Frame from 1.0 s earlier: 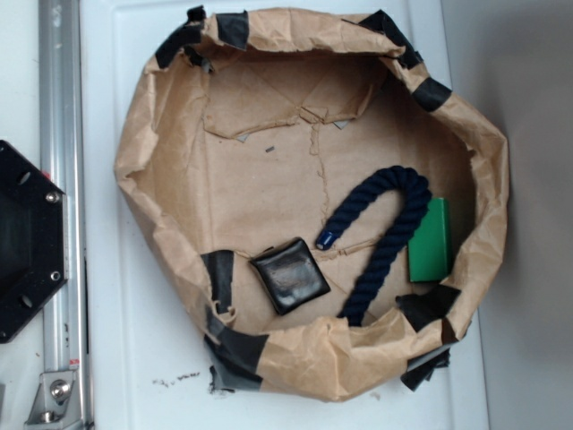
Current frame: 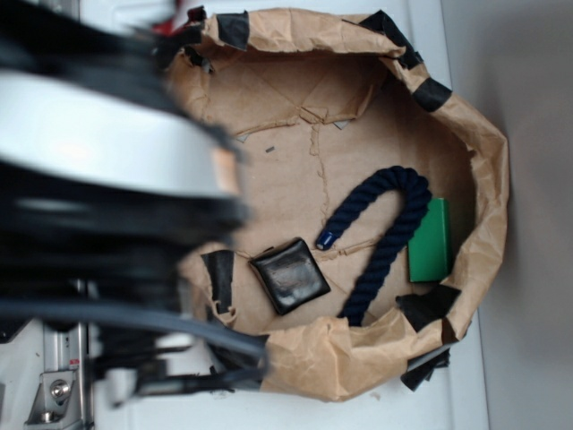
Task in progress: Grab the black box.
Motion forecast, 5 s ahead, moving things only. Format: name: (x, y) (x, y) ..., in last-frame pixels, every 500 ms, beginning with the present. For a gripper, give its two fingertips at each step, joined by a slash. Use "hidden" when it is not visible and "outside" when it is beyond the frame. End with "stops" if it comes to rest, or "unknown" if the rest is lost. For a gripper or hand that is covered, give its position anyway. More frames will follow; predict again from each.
robot's right gripper: (188, 173)/(198, 298) (303, 147)/(262, 245) (316, 142)/(271, 233) (337, 149)/(294, 231) (376, 153)/(333, 223) (313, 203)/(250, 267) (307, 201)/(243, 266) (331, 213)/(271, 266) (332, 246)/(269, 291) (314, 287)/(250, 330) (330, 288)/(280, 338)

